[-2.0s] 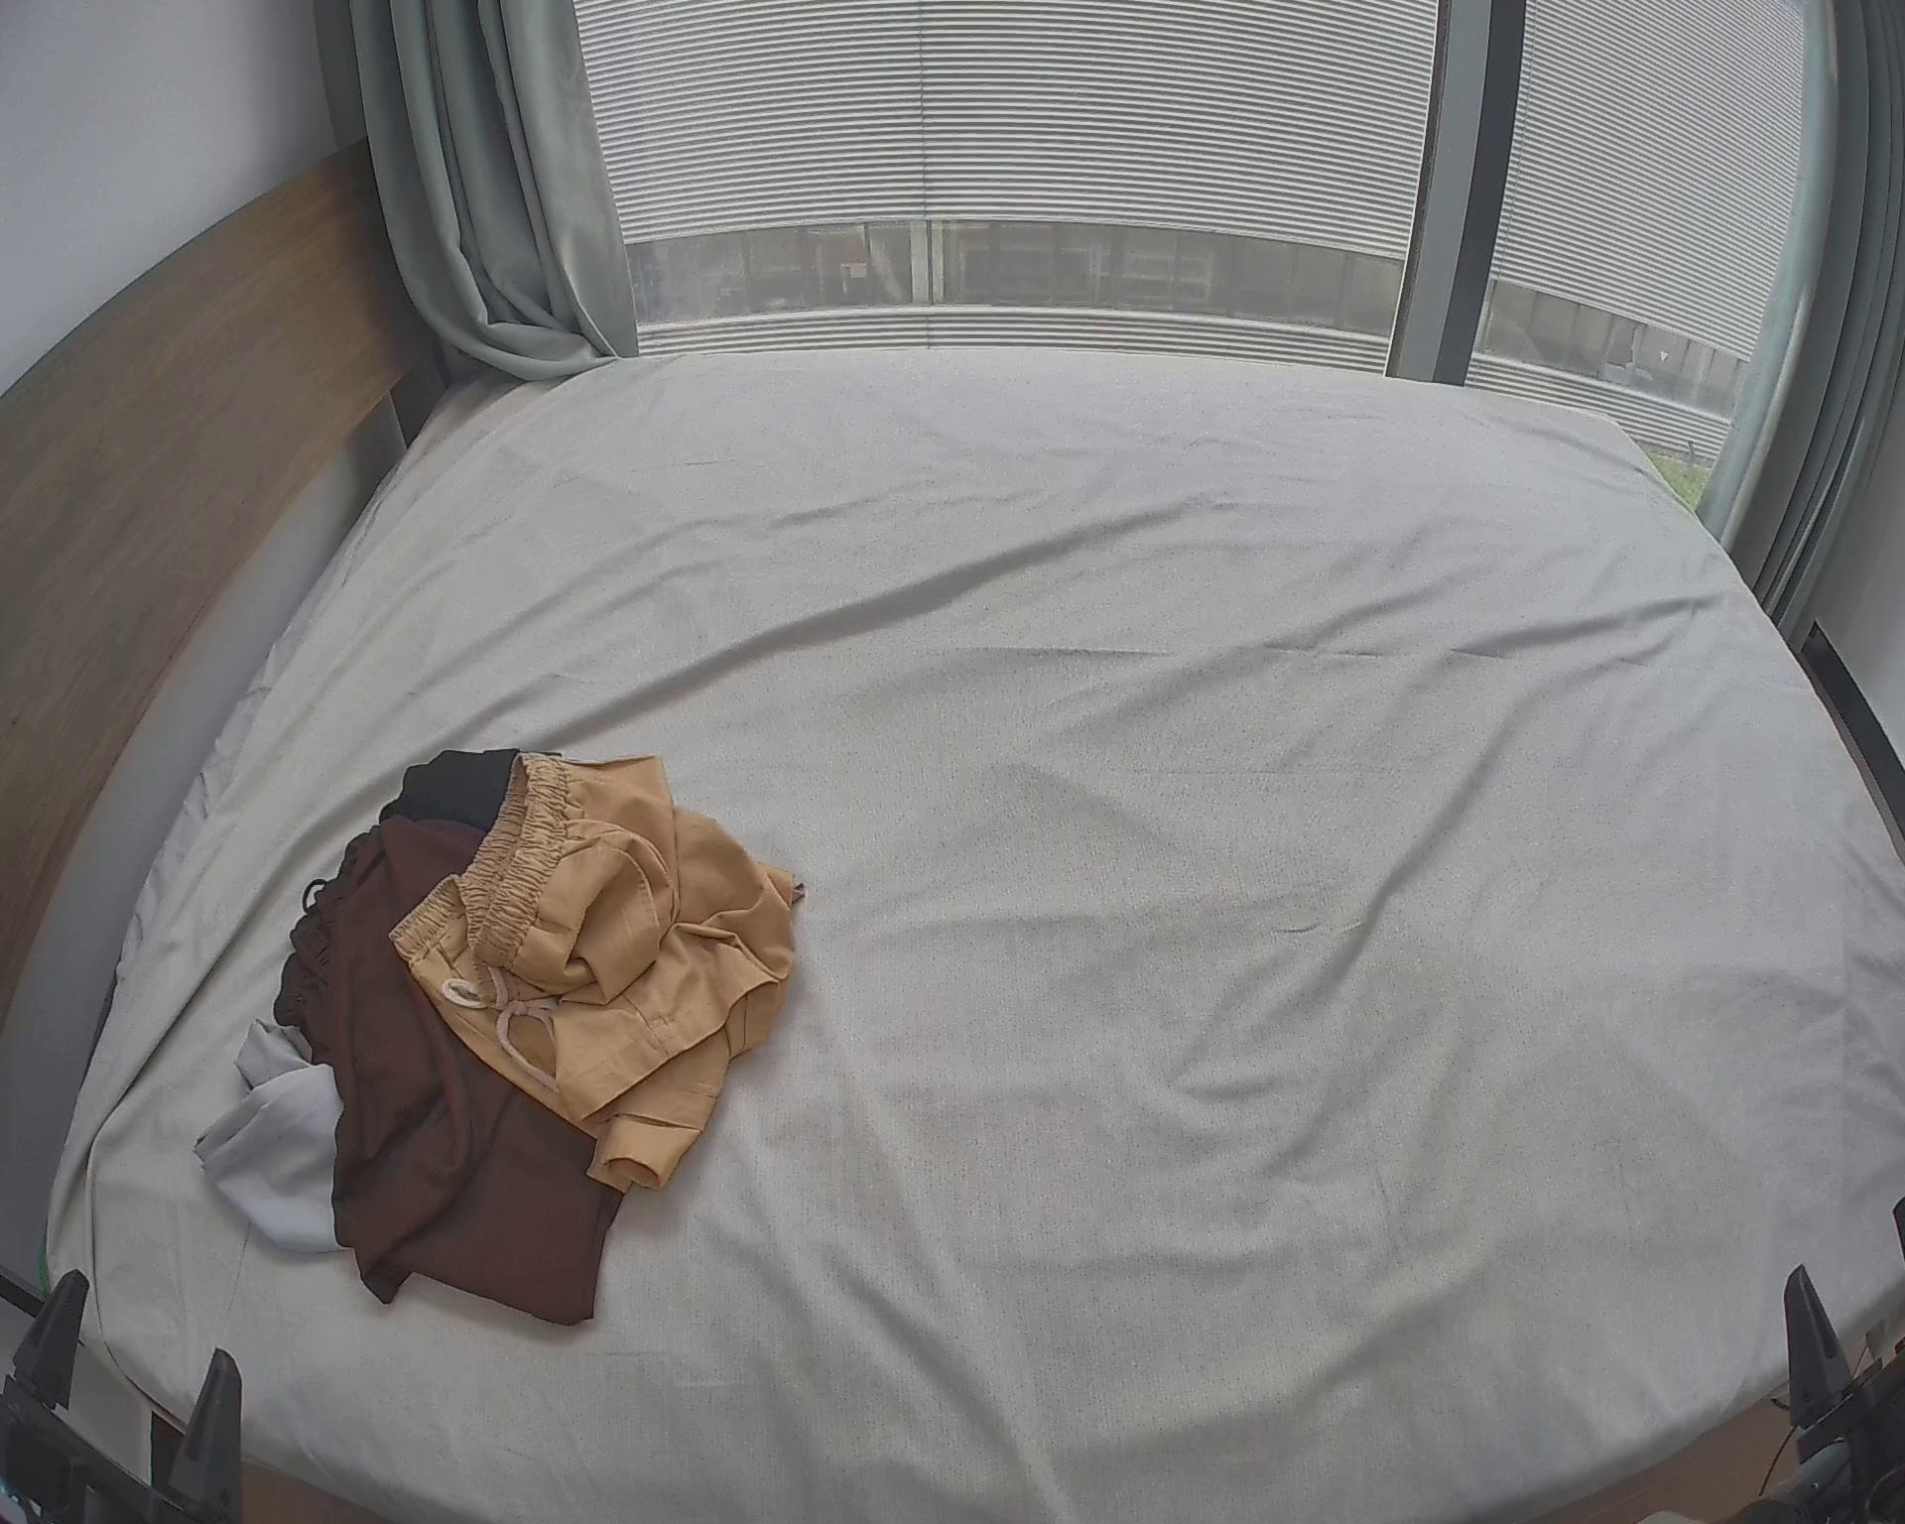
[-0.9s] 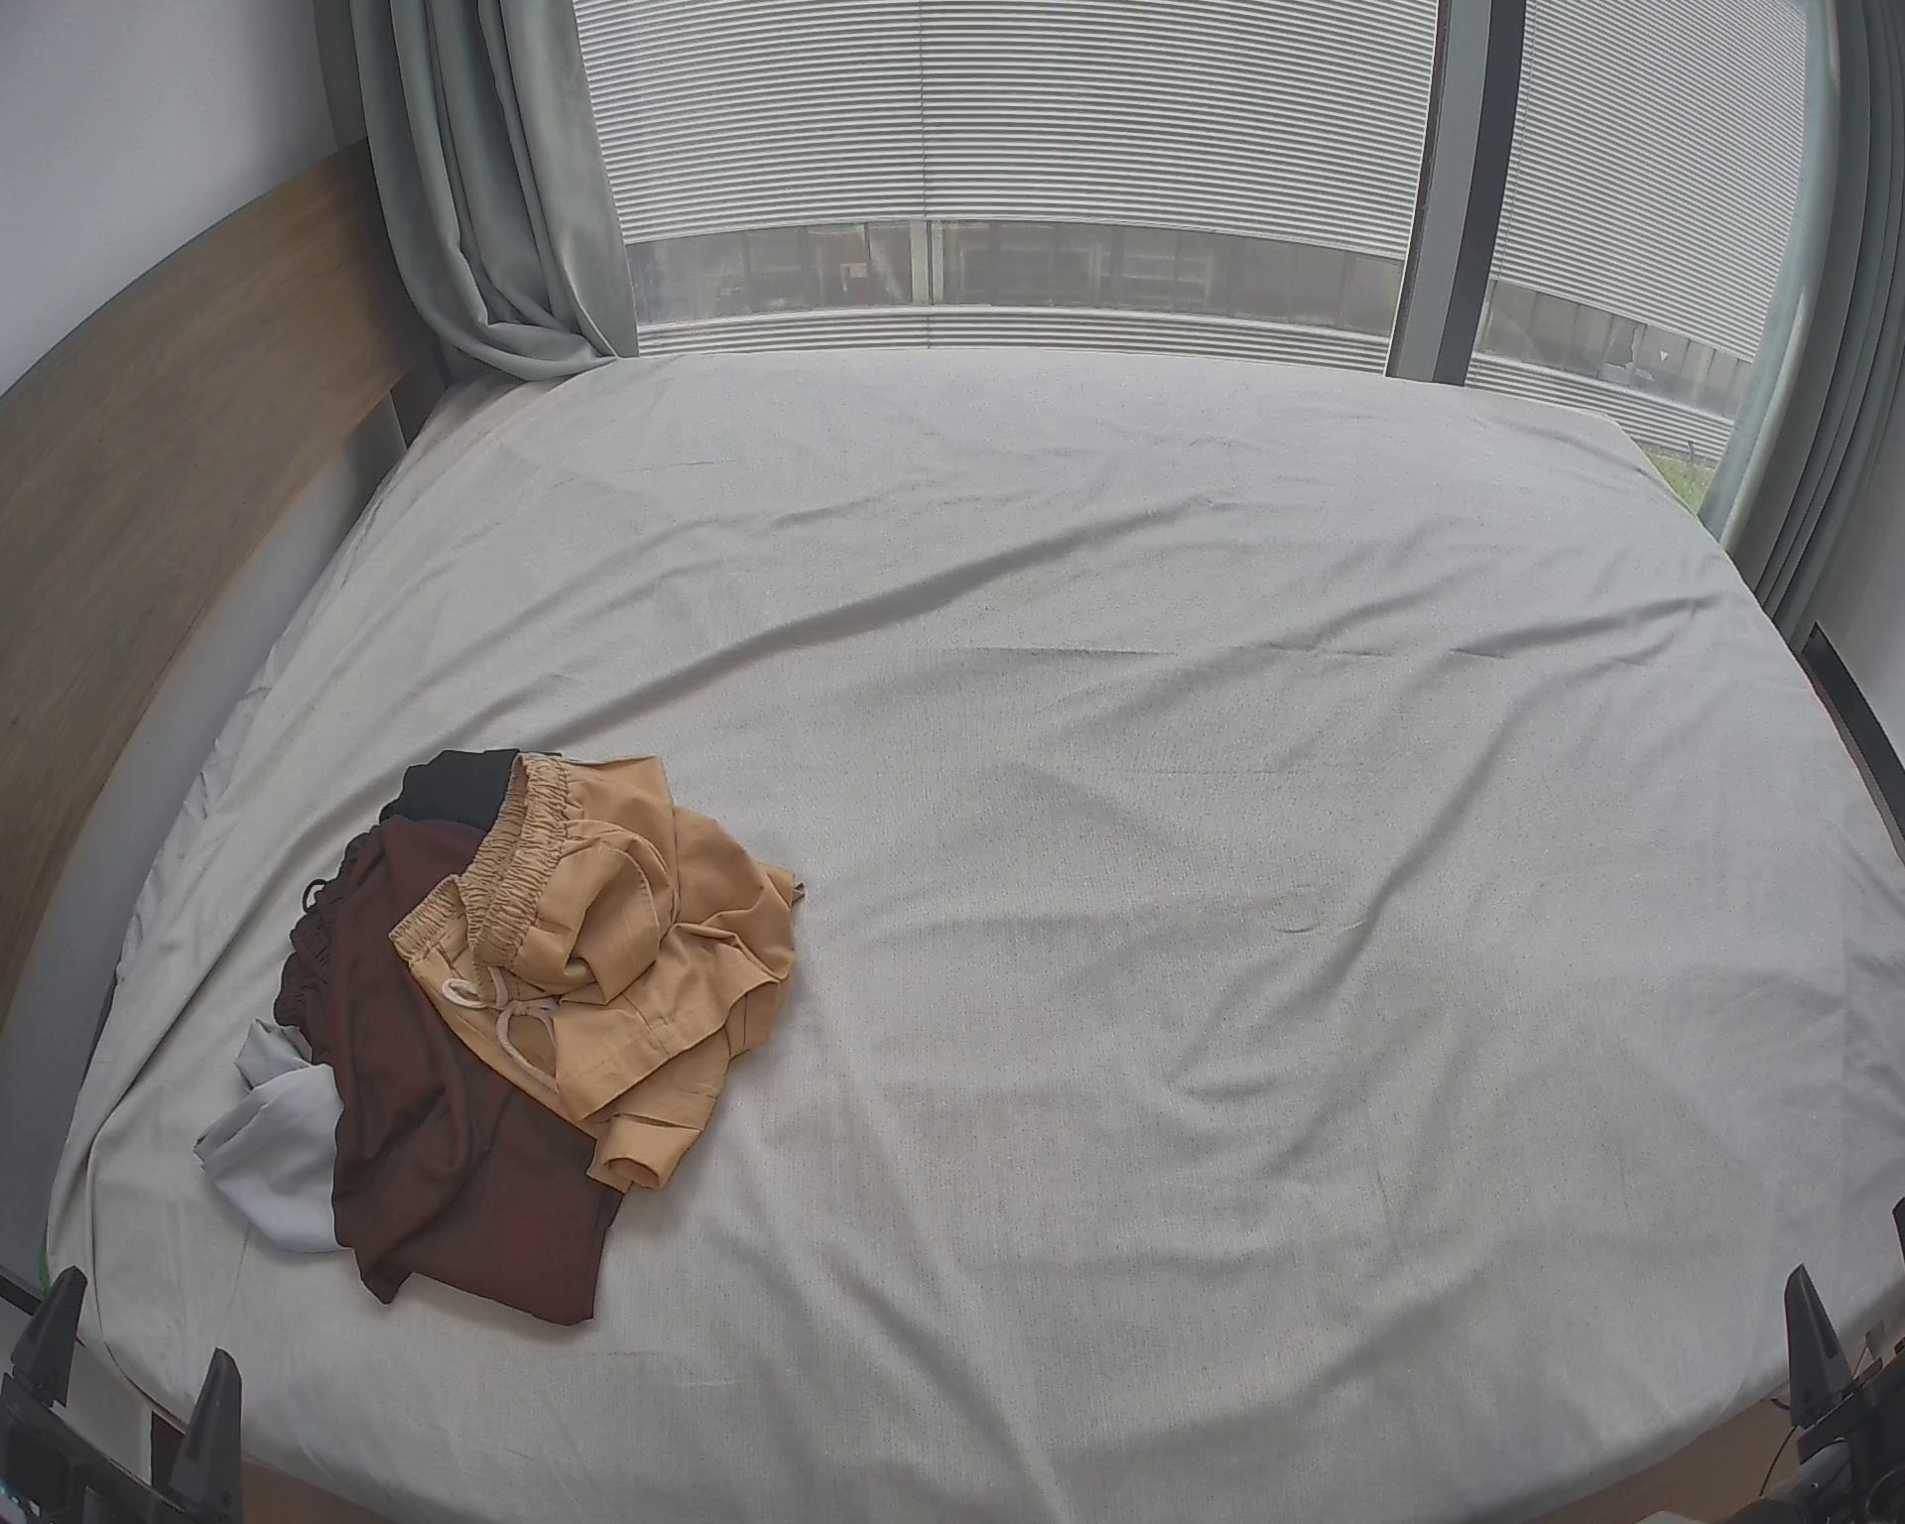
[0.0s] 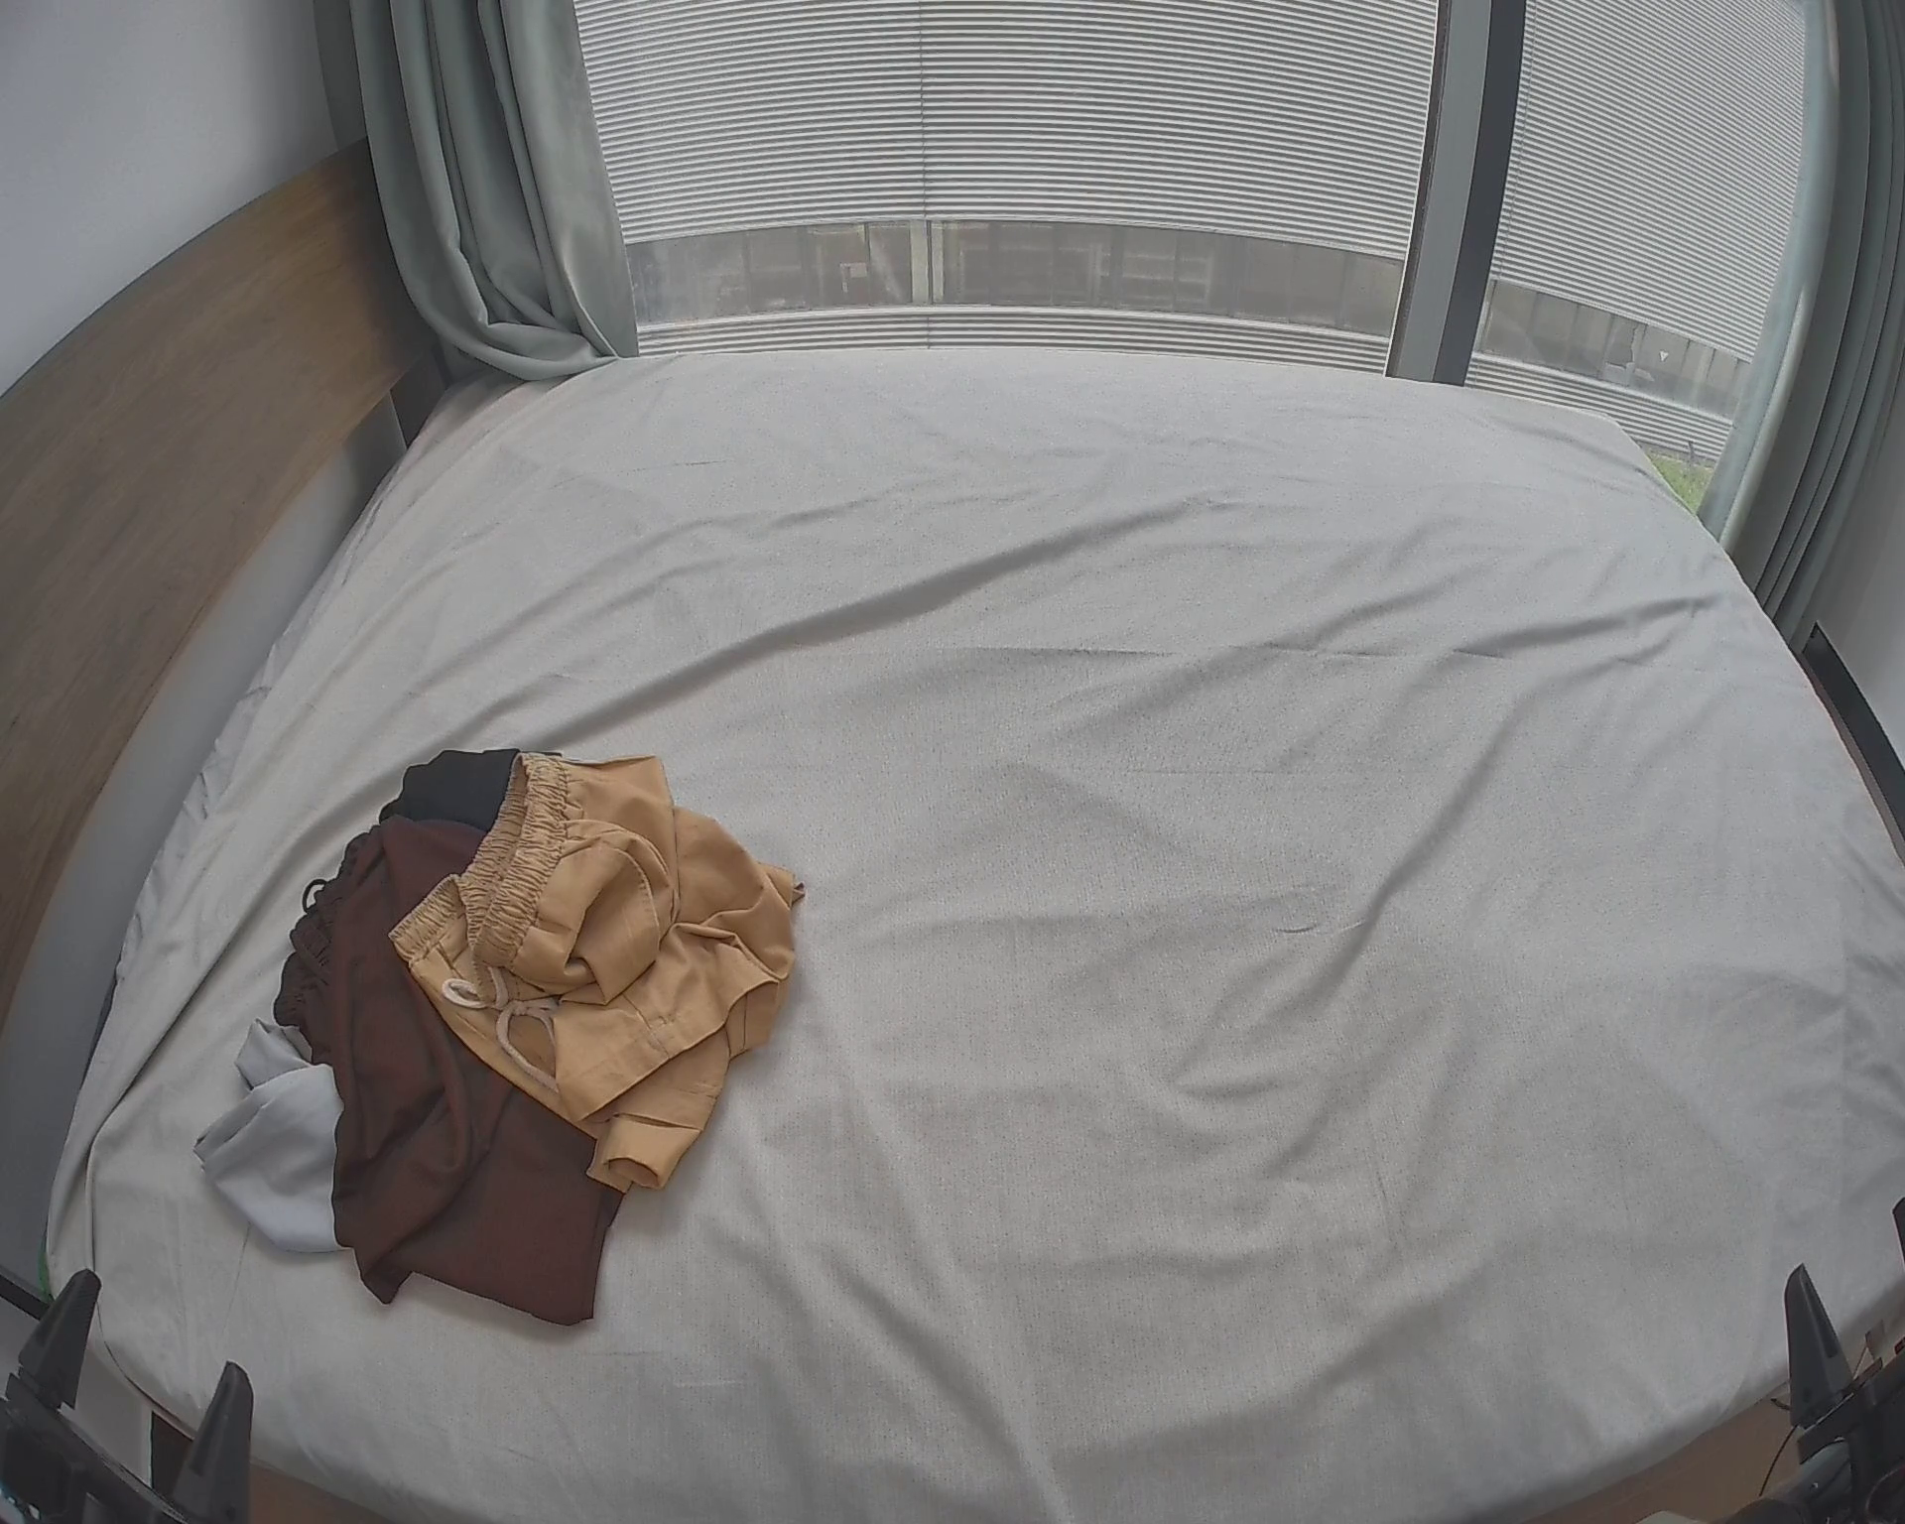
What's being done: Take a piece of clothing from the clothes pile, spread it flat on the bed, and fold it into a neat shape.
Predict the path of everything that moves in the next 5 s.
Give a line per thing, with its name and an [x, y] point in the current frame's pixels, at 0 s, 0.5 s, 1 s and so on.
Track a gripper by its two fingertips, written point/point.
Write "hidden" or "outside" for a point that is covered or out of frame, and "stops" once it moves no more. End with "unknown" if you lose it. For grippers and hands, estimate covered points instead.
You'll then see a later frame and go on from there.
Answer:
robot's left gripper: [93, 1273]/[232, 1365] outside/[87, 1167] [53, 943]/[151, 965] [140, 804]/[237, 785] [206, 749]/[304, 711] [294, 793]/[379, 742] [360, 834]/[440, 781] [405, 841]/[486, 790] [462, 829]/[548, 781] [504, 859]/[589, 811] [551, 851]/[636, 802]

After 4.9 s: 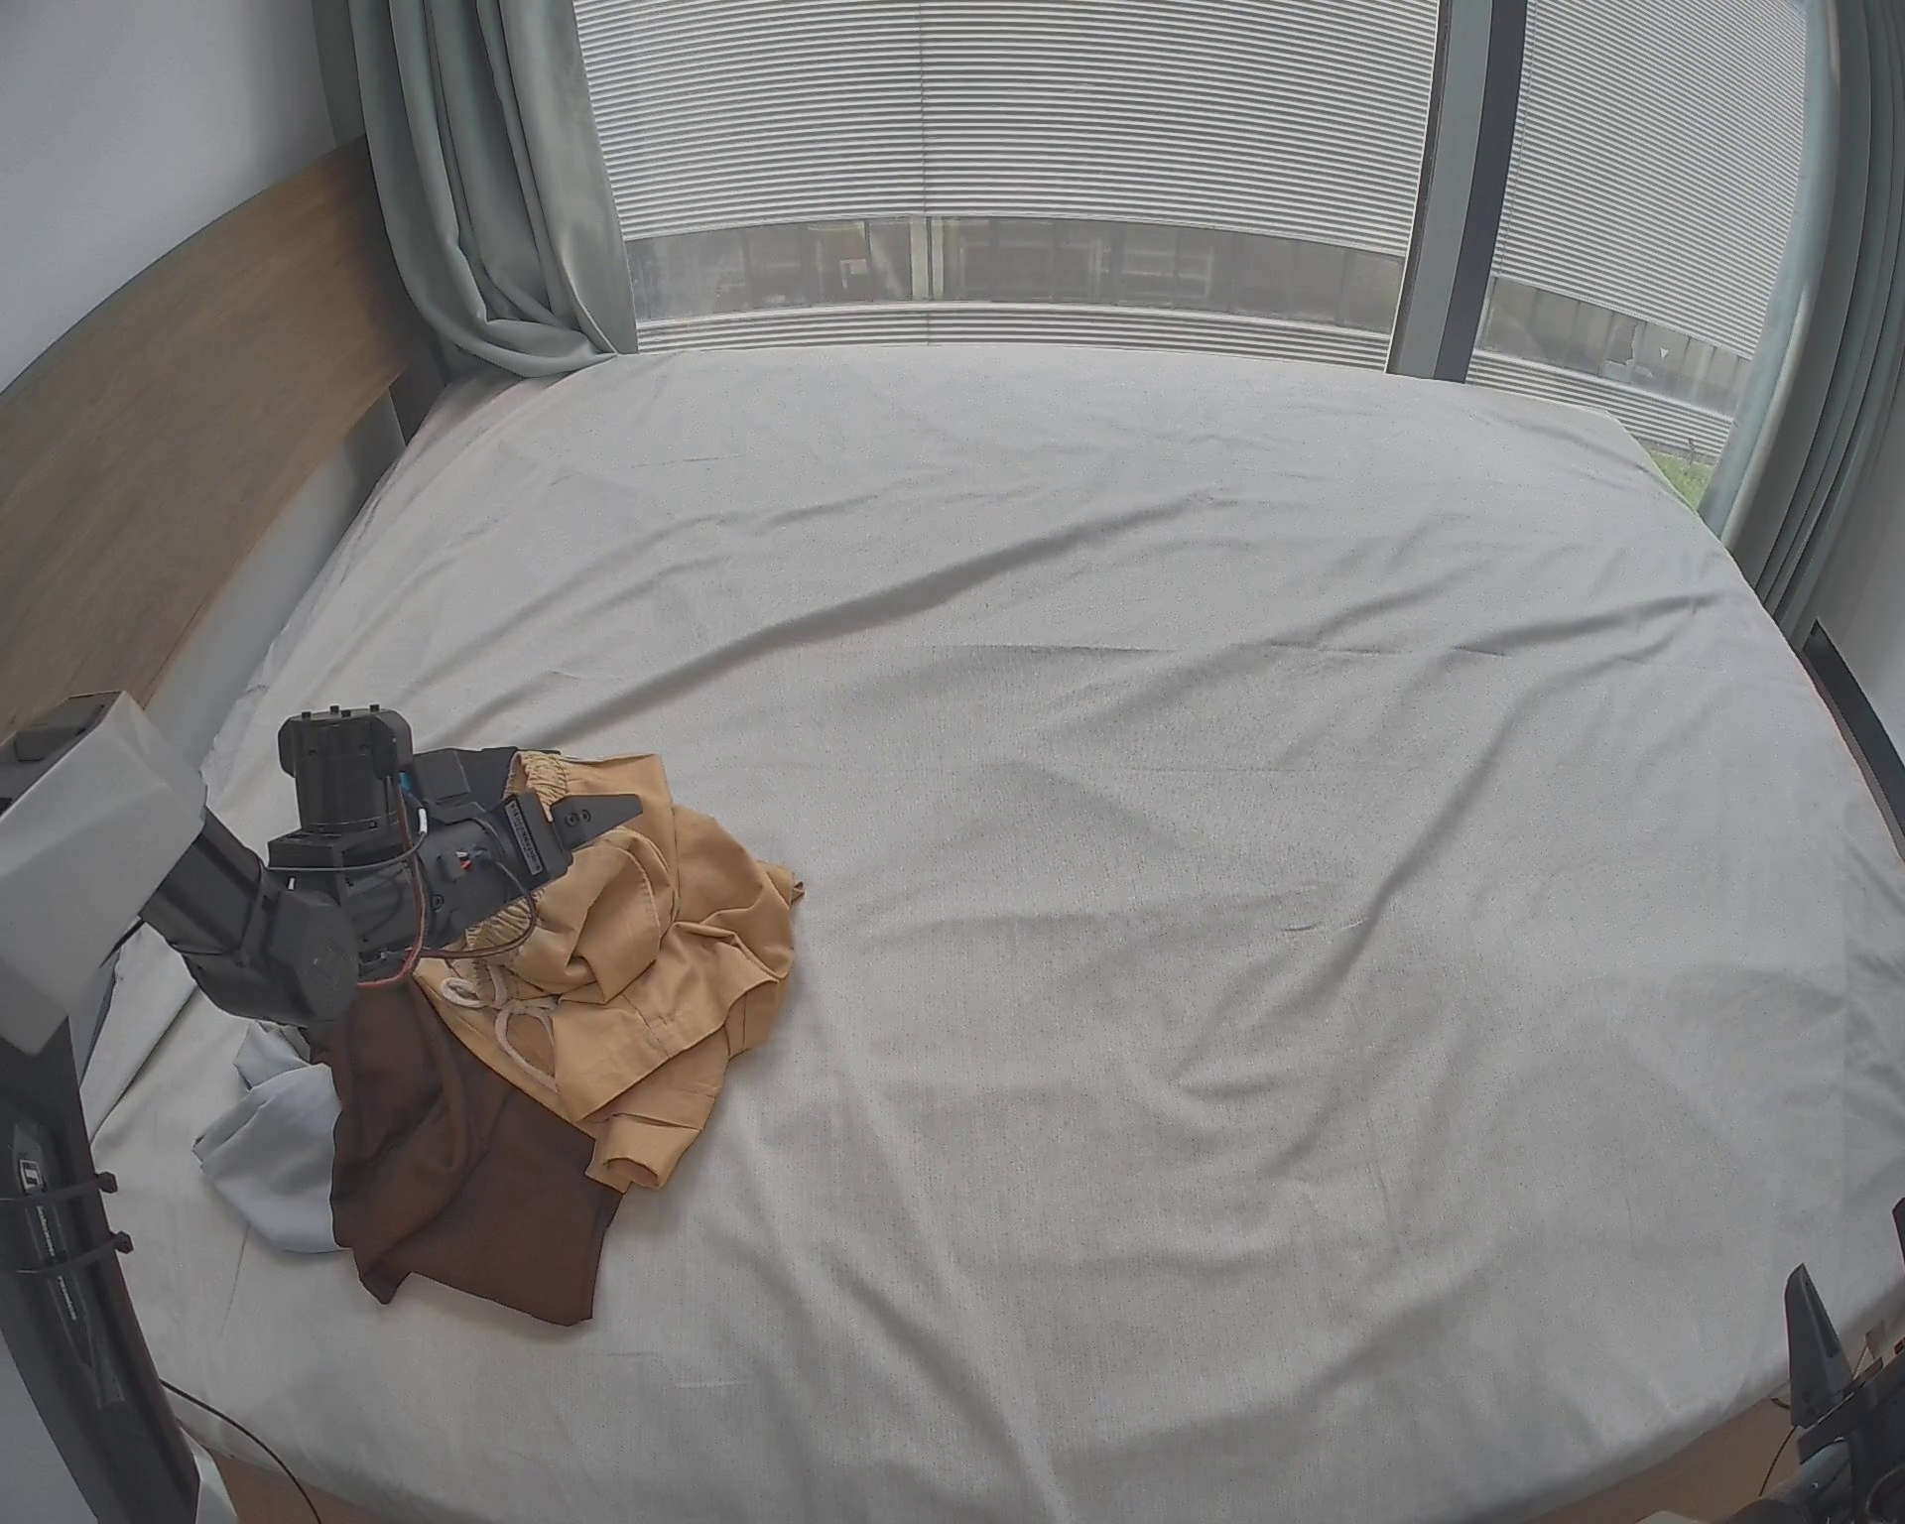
tan drawstring shorts: [607, 952] [607, 952] [610, 952] [616, 941] [629, 943] [652, 941] [686, 936] [740, 931] [794, 925] [910, 935] [1054, 965]
robot's left gripper: [548, 854]/[633, 805] [561, 852]/[638, 807] [598, 849]/[603, 846] [566, 775]/[570, 769] [563, 699]/[566, 692] [571, 664]/[572, 657] [650, 640]/[650, 631] [704, 619]/[703, 609] [743, 536]/[739, 522] [916, 490]/[912, 474] [1128, 508]/[1125, 491]

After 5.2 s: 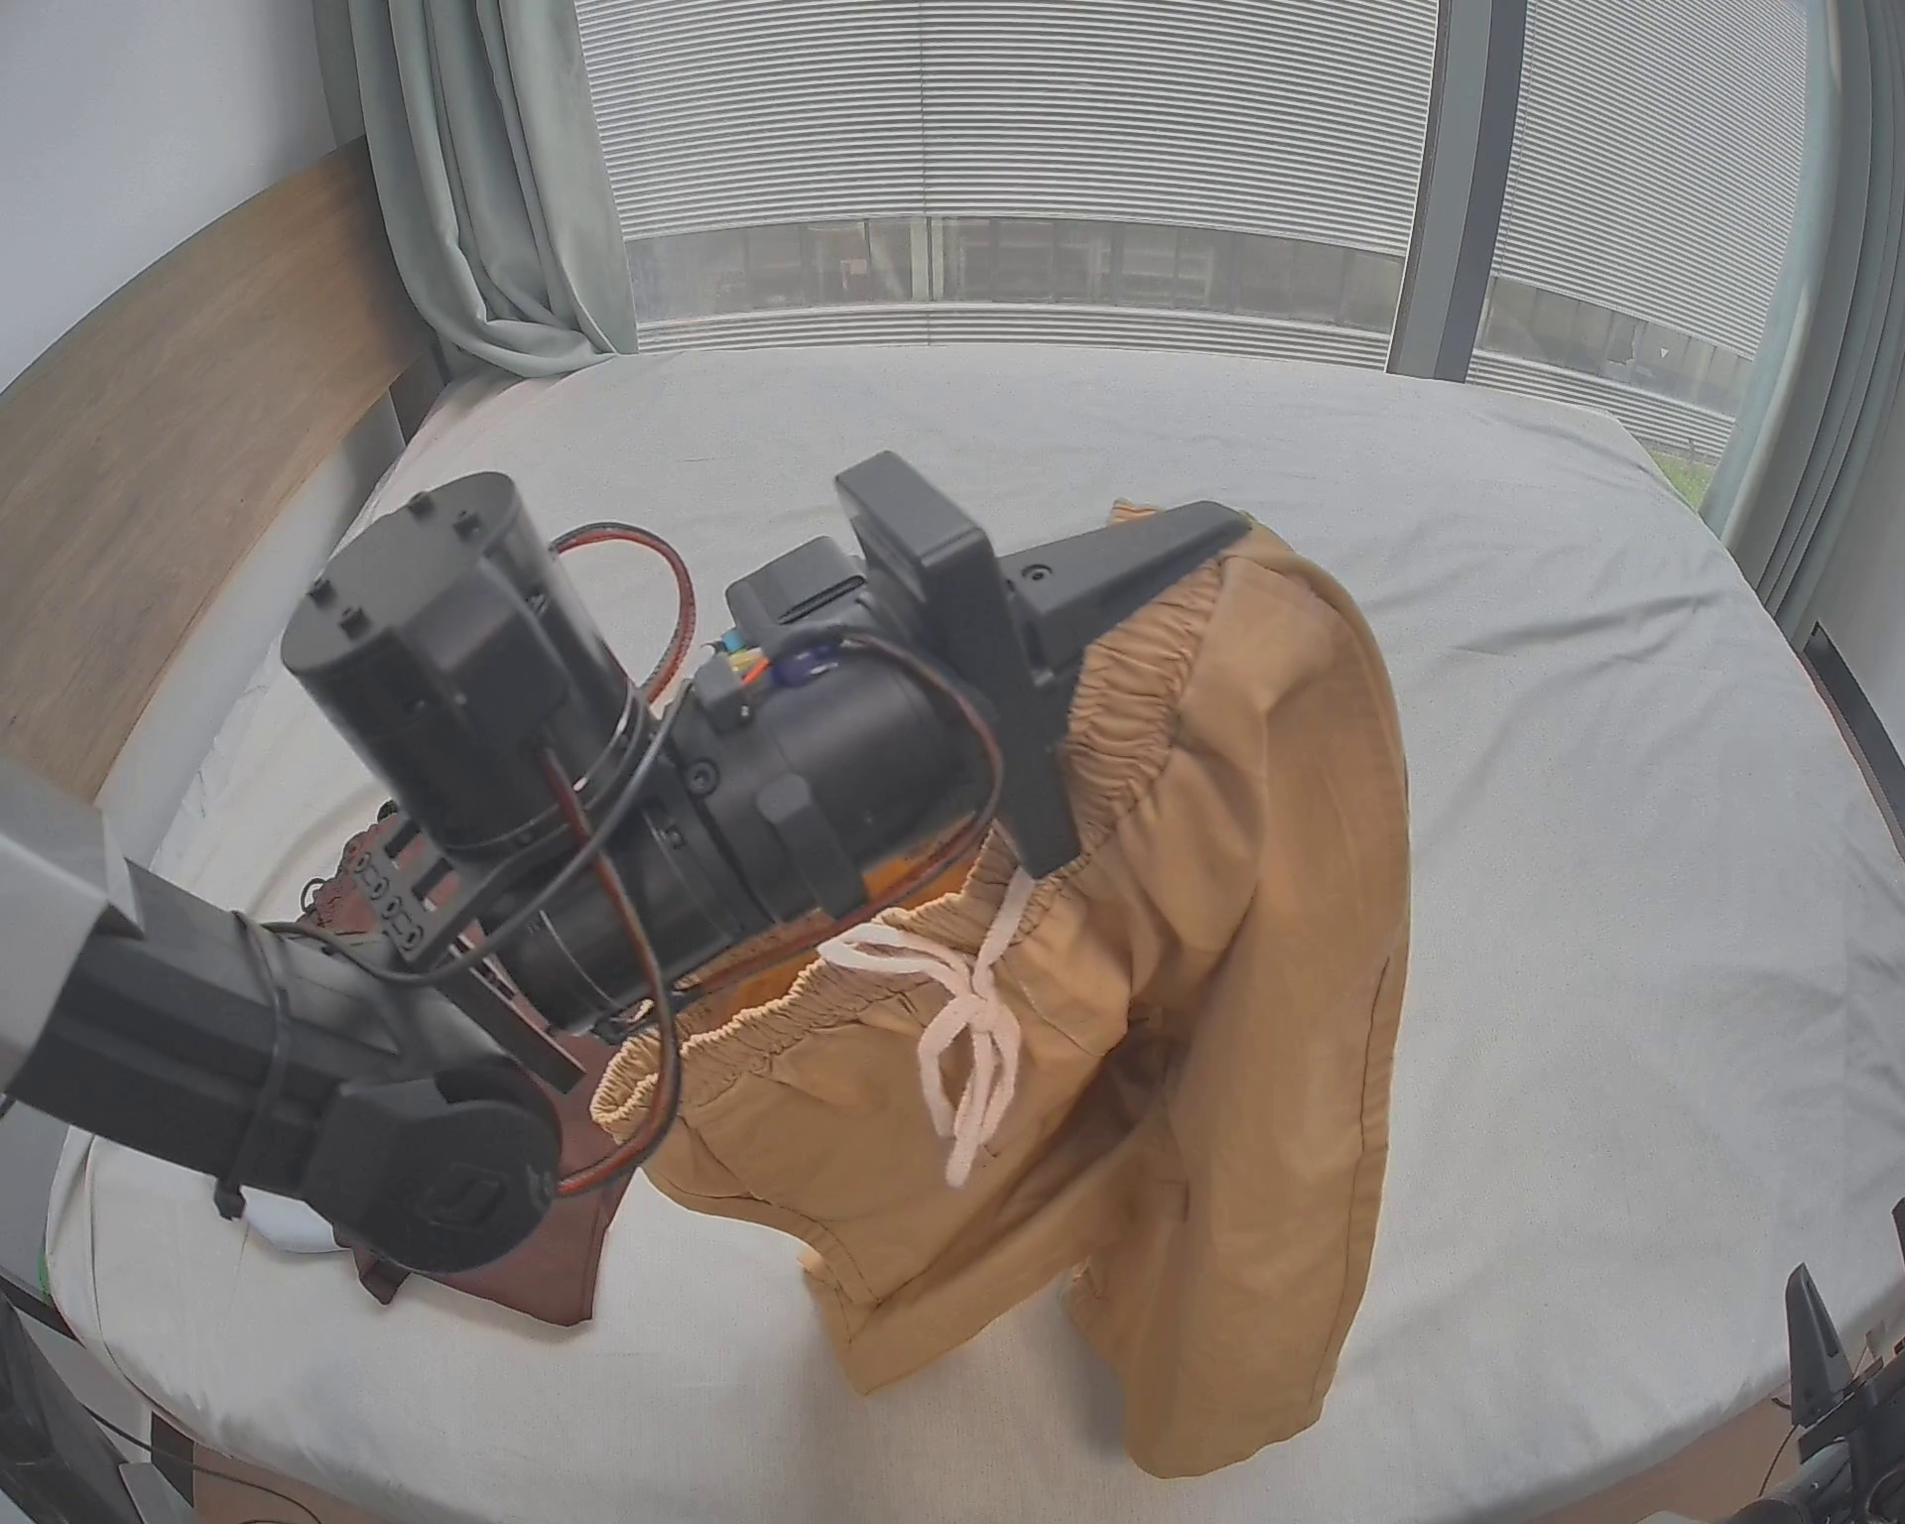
tan drawstring shorts: [1107, 979] [1235, 989] [1272, 954] [1170, 962] [1012, 1012] [1012, 1042] [1018, 1069] stops
robot's left gripper: [1231, 528]/[1229, 511] [1400, 519]/[1399, 501] [1458, 411]/[1455, 392] [1117, 489]/[1114, 476] [900, 692]/[900, 683] [797, 798]/[800, 791] [774, 910]/[777, 906] [745, 947]/[749, 942] stops
robot's right gripper: [1806, 1260]/[1903, 1199] [1806, 1260]/[1903, 1199] [1806, 1260]/[1903, 1199] [1805, 1260]/[1903, 1199] [1805, 1261]/[1903, 1199] [1805, 1261]/[1903, 1199] [1804, 1262]/[1902, 1199] [1804, 1262]/[1902, 1199] [1852, 1220]/outside outside [1774, 835]/[1833, 822]

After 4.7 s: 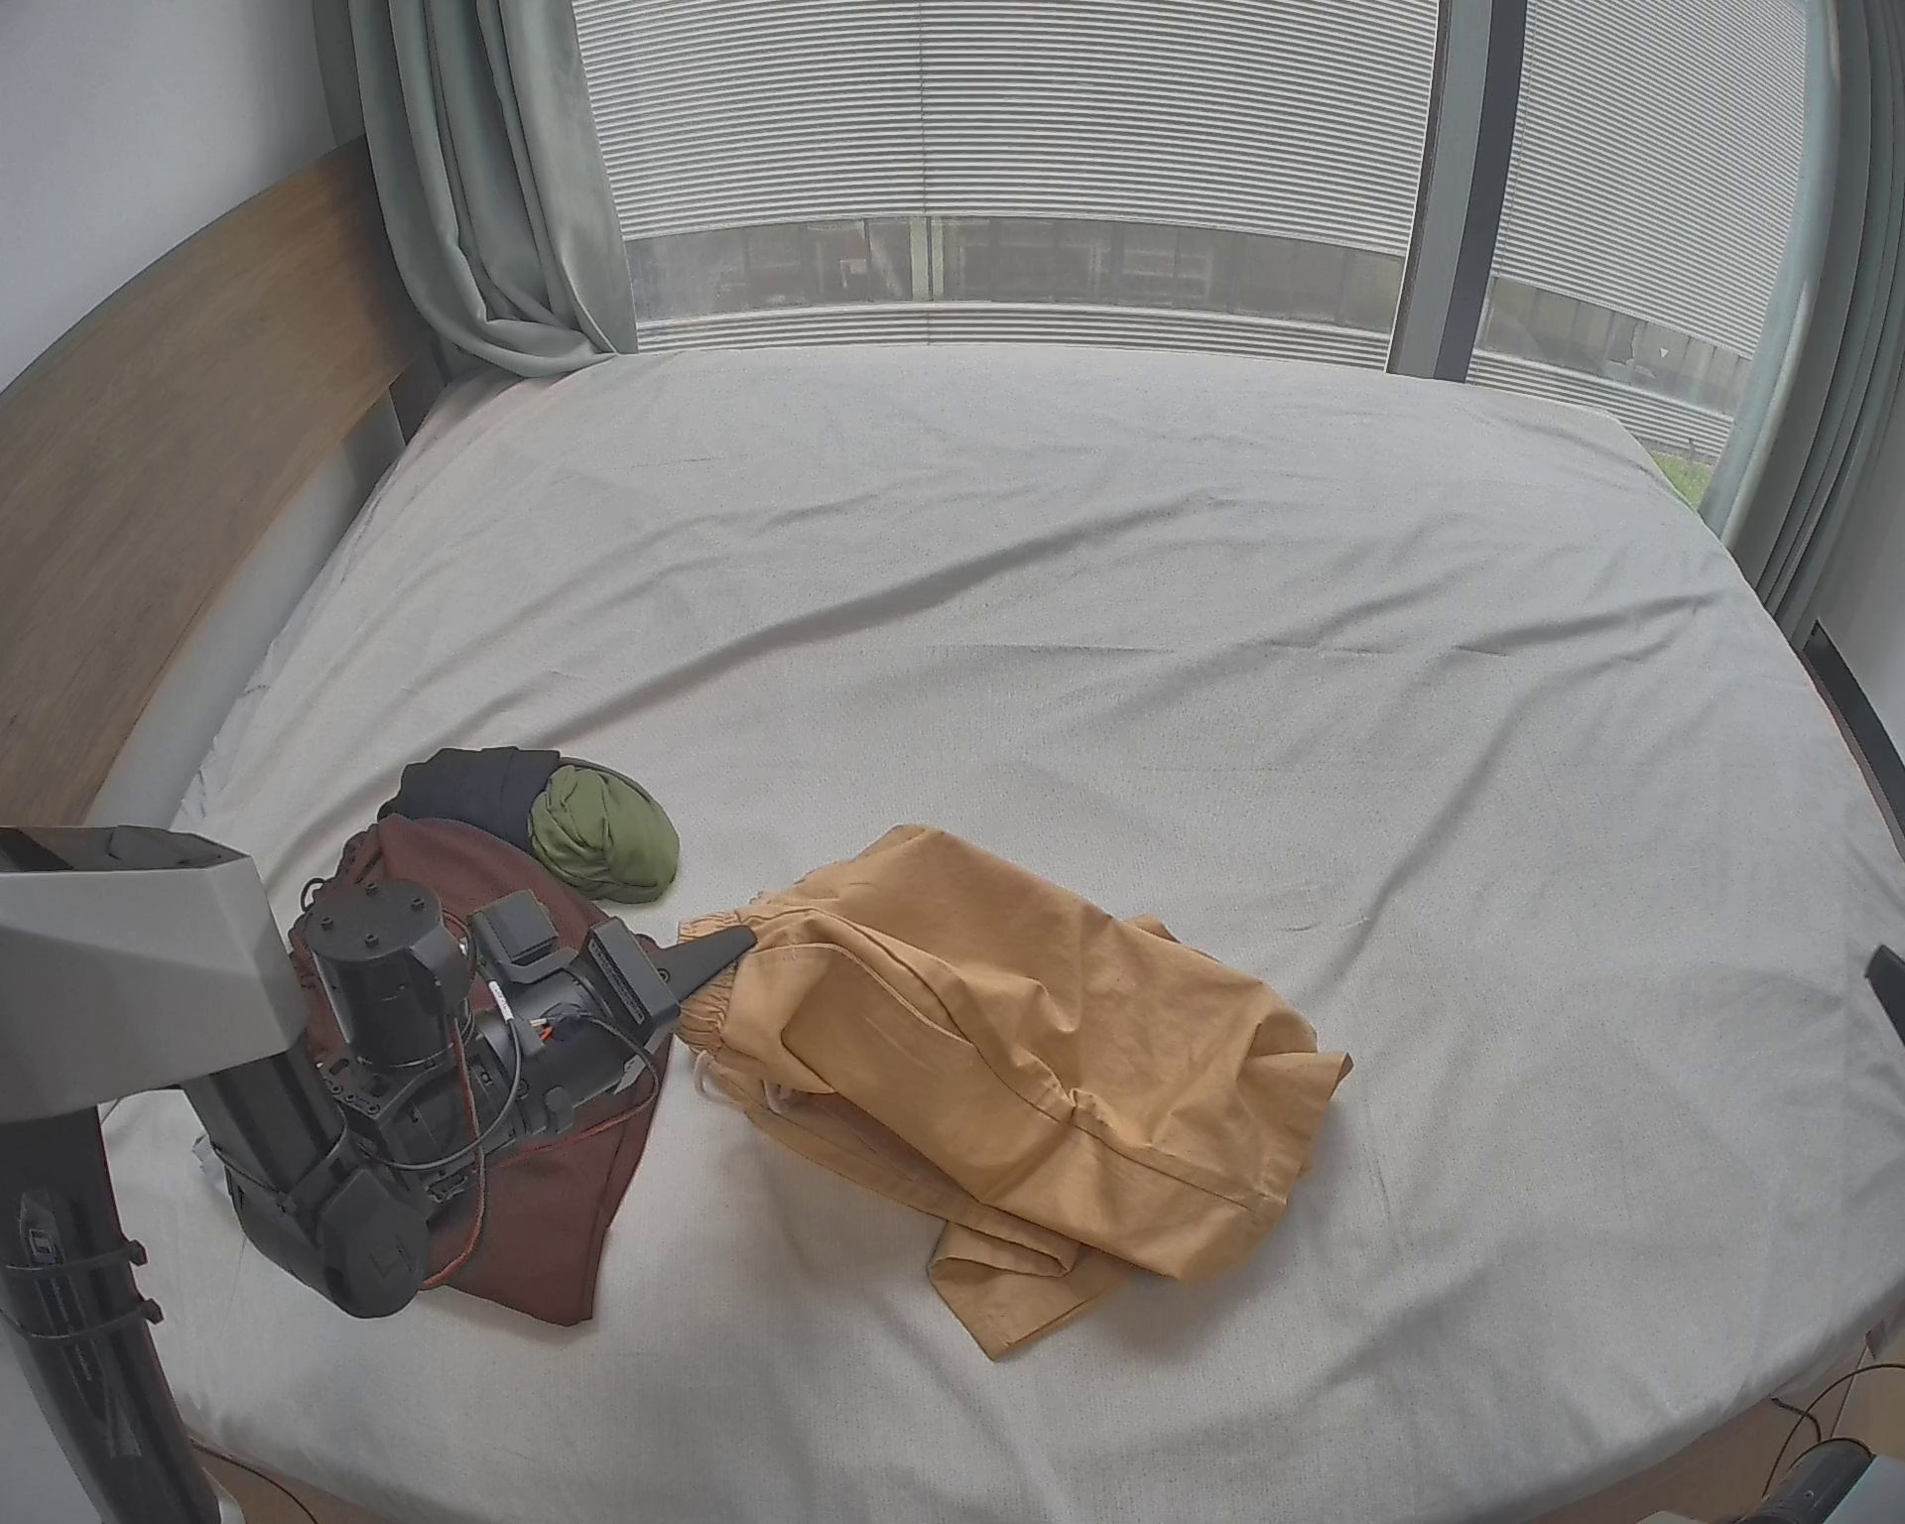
robot's right gripper: [1882, 944]/outside [1697, 812]/[1768, 801] [1511, 889]/[1606, 872] [1417, 930]/[1513, 915] [1328, 1047]/[1427, 1030] [1276, 1082]/[1372, 1076] [1220, 1155]/[1314, 1156] [1181, 1191]/[1273, 1195] [1151, 1202]/[1238, 1207] [1140, 1203]/[1220, 1199] [1117, 1224]/[1201, 1207]

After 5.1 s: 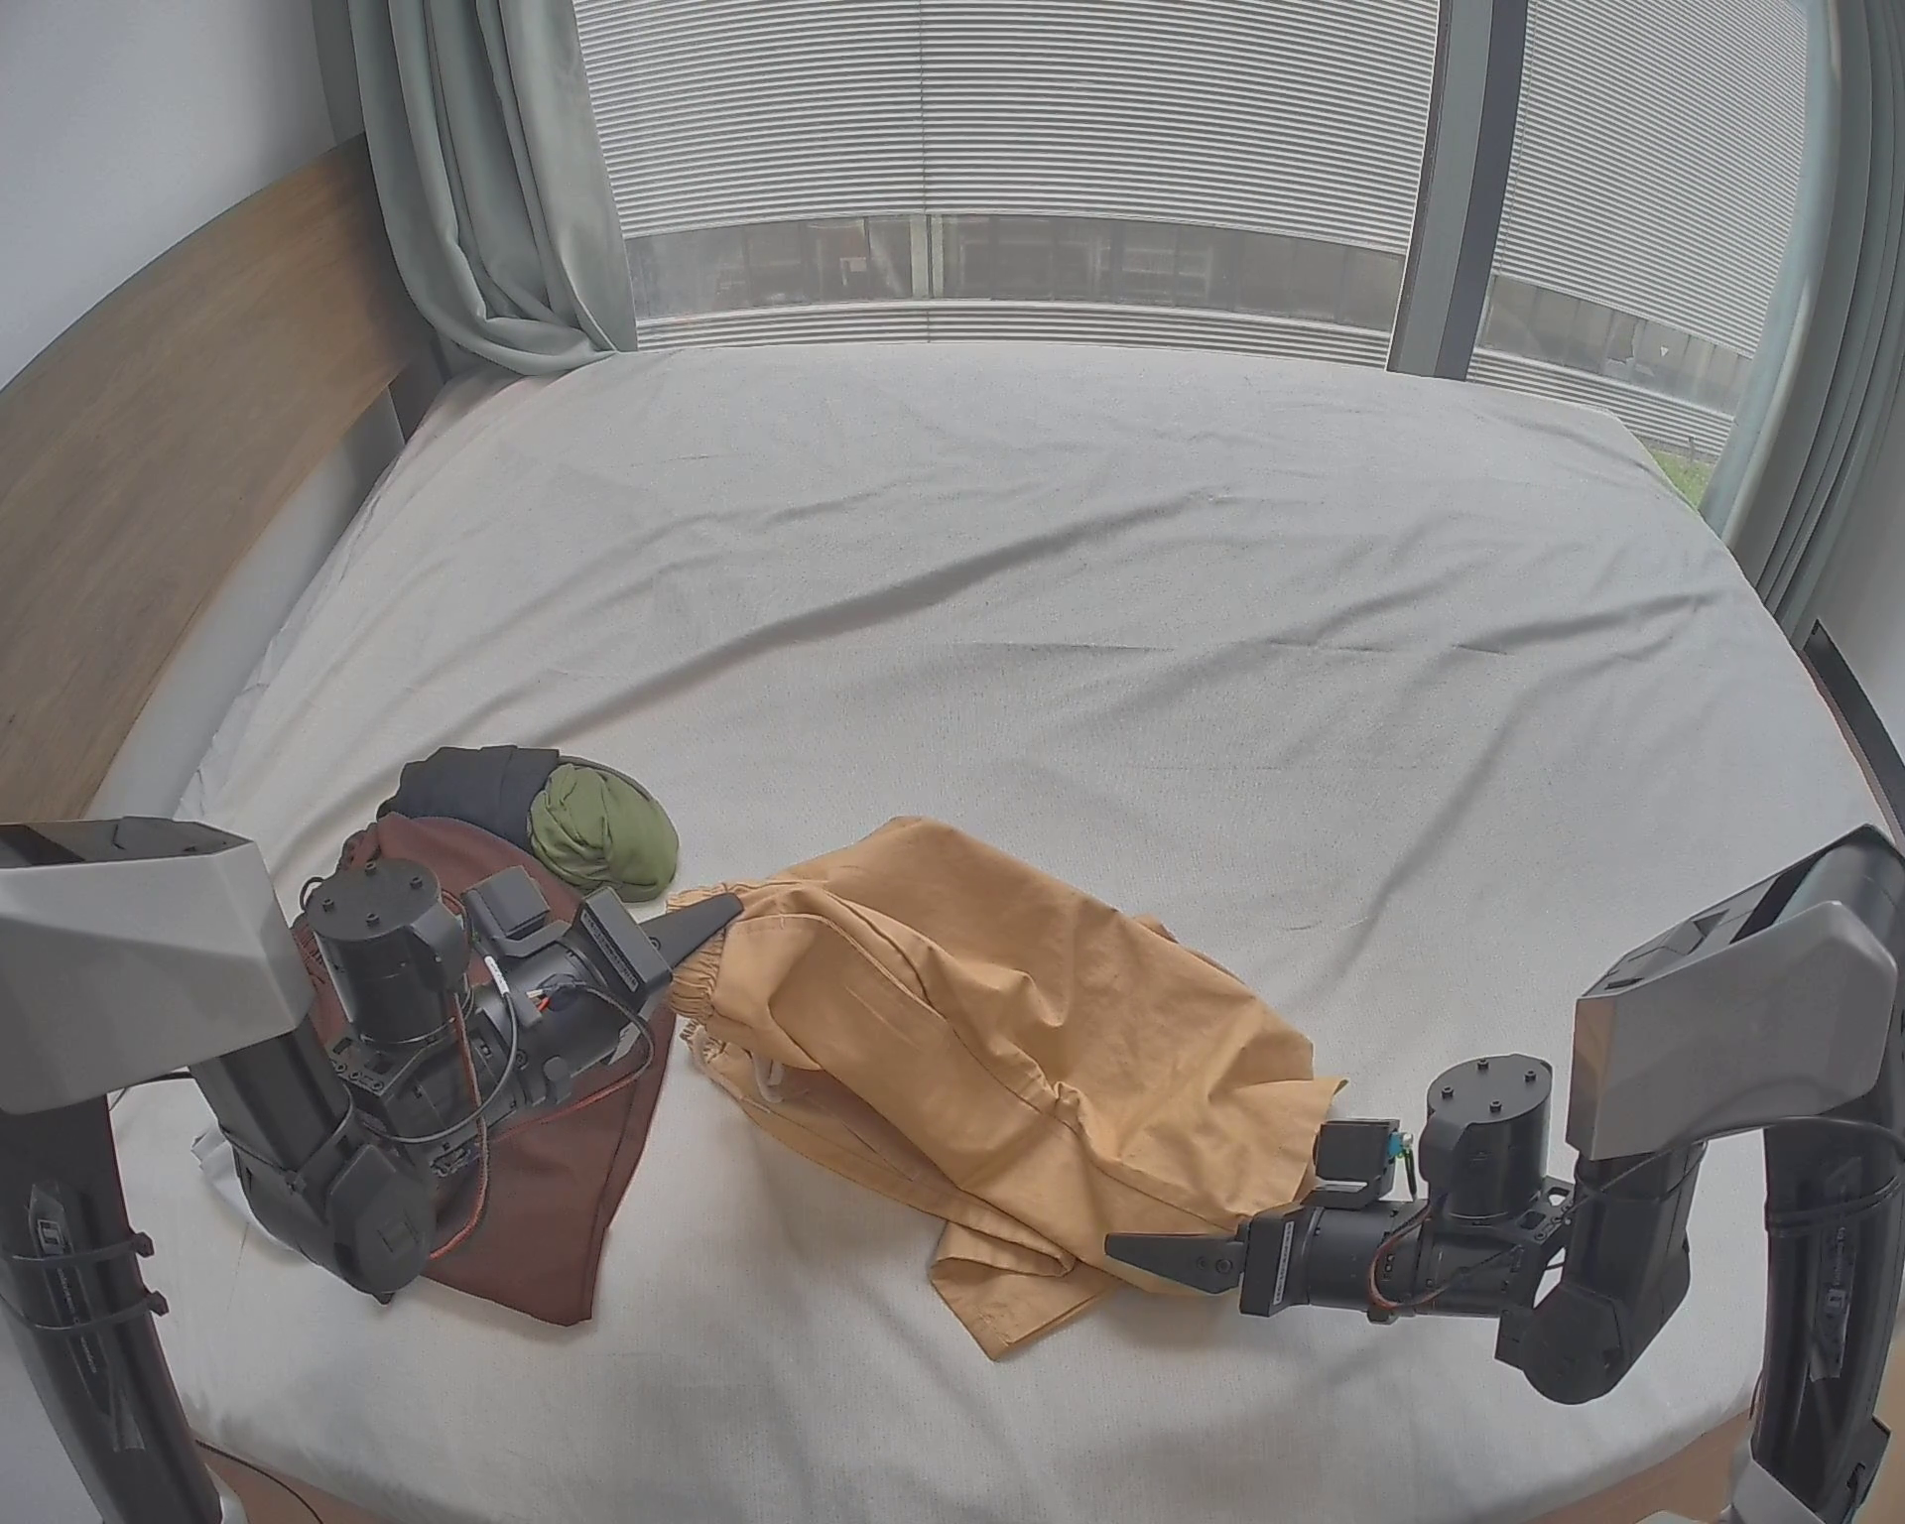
tan drawstring shorts: [1009, 1072] [1009, 1072] [1018, 1072] [1025, 1075] [1027, 1081] [1027, 1081] [1027, 1081] [1026, 1076] [1024, 1066] [1030, 1048] [1033, 1030]
robot's left gripper: [730, 905]/[733, 901] [730, 905]/[733, 901] [733, 920]/[736, 916] [737, 944]/[740, 939] [738, 945]/[741, 941] [739, 945]/[742, 941] [739, 944]/[742, 940] [737, 946]/[741, 941] [722, 922]/[726, 918] [697, 890]/[701, 886] [667, 866]/[670, 862]
robot's right gripper: [1113, 1233]/[1199, 1213] [1162, 1228]/[1170, 1226] [1279, 1102]/[1282, 1102] [1307, 1082]/[1310, 1082] [1226, 1155]/[1291, 1154] [1188, 1190]/[1255, 1182] [1215, 1175]/[1237, 1173] [1241, 1137]/[1244, 1137] [1281, 1039]/[1284, 1039] [1358, 928]/[1360, 928] [1395, 876]/[1396, 877]

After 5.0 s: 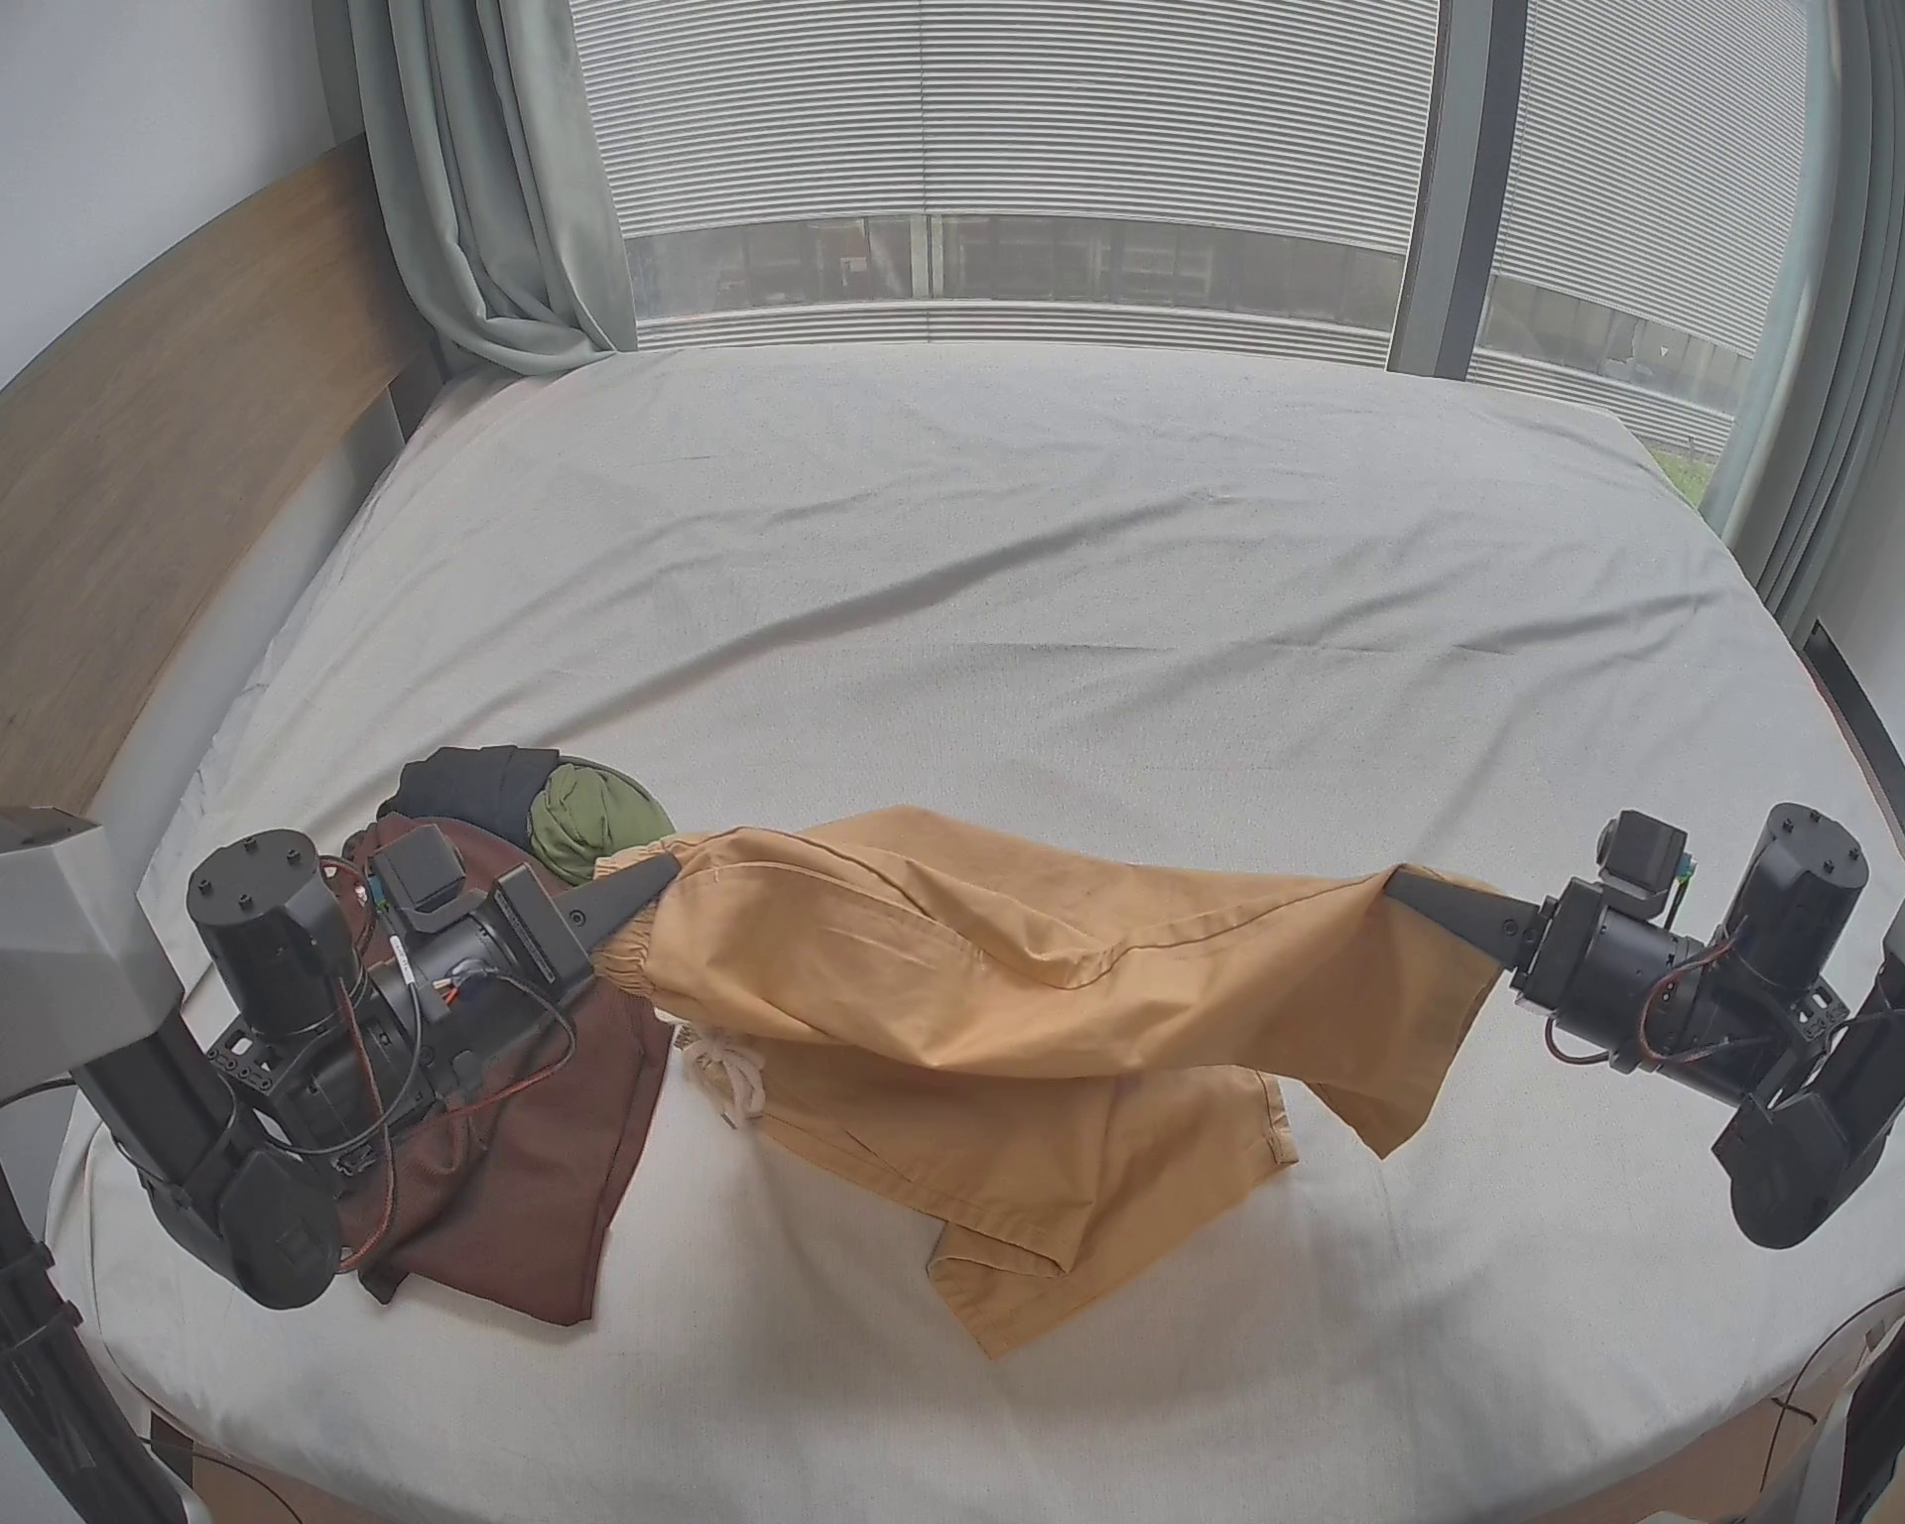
tan drawstring shorts: [1033, 1030] [1035, 1013] [1033, 1002] [1027, 998] [1021, 996] [1017, 995] [1000, 992] [975, 989] [987, 983] [993, 966] [994, 953]
robot's left gripper: [667, 866]/[670, 862] [634, 848]/[638, 844] [618, 835]/[621, 831] [594, 823]/[598, 819] [594, 821]/[598, 817] [586, 821]/[590, 817] [504, 861]/[508, 856] [543, 810]/[546, 805] [589, 805]/[592, 800] [607, 764]/[610, 758] [628, 730]/[632, 726]
robot's right gripper: [1395, 876]/[1396, 877] [1446, 822]/[1447, 823] [1462, 807]/[1463, 808] [1453, 812]/[1454, 814] [1443, 827]/[1444, 828] [1444, 800]/[1445, 801] [1425, 801]/[1426, 802] [1397, 833]/[1399, 834] [1382, 817]/[1384, 818] [1394, 780]/[1395, 782] [1392, 746]/[1394, 748]

